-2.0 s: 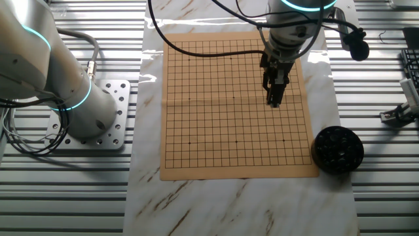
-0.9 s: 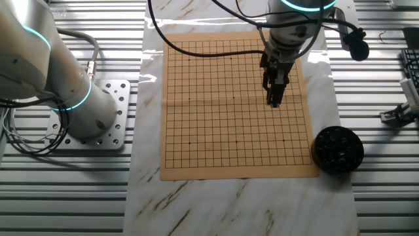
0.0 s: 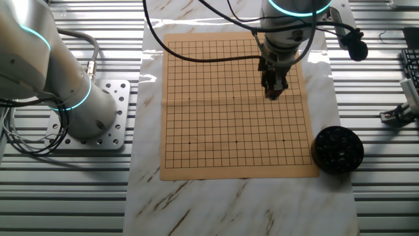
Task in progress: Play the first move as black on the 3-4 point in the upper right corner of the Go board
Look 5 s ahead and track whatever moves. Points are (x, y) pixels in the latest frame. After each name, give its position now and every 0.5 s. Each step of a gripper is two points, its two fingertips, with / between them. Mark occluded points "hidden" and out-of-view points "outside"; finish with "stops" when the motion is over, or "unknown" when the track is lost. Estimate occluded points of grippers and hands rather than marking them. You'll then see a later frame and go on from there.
gripper: (266, 78)/(269, 94) (266, 86)/(266, 86) (267, 87)/(267, 87) (267, 88)/(267, 88) (268, 88)/(268, 88) (268, 88)/(268, 88) (268, 88)/(268, 88) (267, 88)/(267, 88) (268, 88)/(268, 88) (273, 93)/(273, 93) (279, 100)/(279, 100)

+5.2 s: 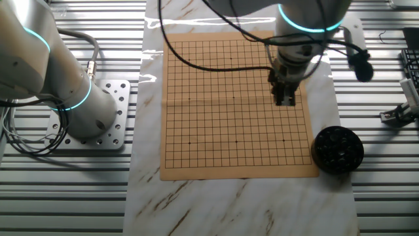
gripper: (279, 100)/(279, 100) (285, 103)/(285, 103) (288, 108)/(288, 108) (291, 112)/(291, 112) stops

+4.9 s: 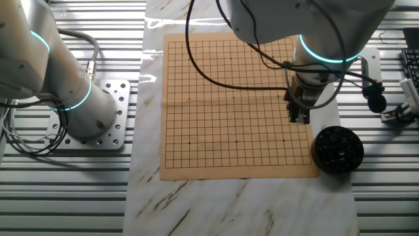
gripper: (292, 114)/(292, 114) (292, 114)/(292, 114) (292, 114)/(292, 114) (292, 114)/(292, 114) (302, 114)/(302, 114) (313, 114)/(313, 114) (324, 119)/(324, 119) (336, 124)/(336, 124) (337, 127)/(337, 127) (341, 134)/(341, 134) (344, 140)/(344, 140)

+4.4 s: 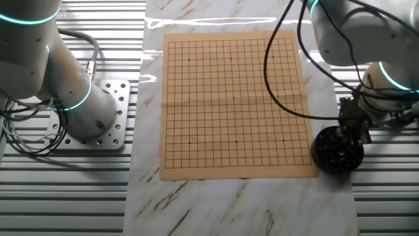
gripper: (341, 134)/(341, 134) (343, 139)/(343, 139) (342, 141)/(342, 141) (342, 141)/(342, 141) (342, 141)/(342, 141) (341, 142)/(341, 142) (341, 142)/(341, 142) (340, 143)/(340, 143) stops

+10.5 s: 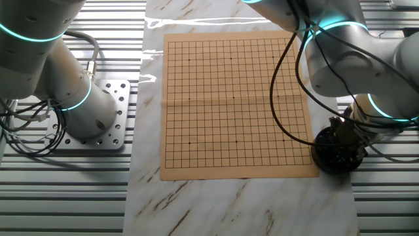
black Go stone: (338, 155) (338, 155) (342, 155) (342, 152) (342, 148) (341, 146) (340, 141) (338, 137) stops
gripper: (335, 148)/(336, 149) (336, 147)/(336, 149) (339, 144)/(340, 145) (339, 141)/(339, 142) (338, 138)/(339, 139) (337, 133)/(338, 134) (337, 127)/(337, 128) (335, 120)/(335, 122) stops

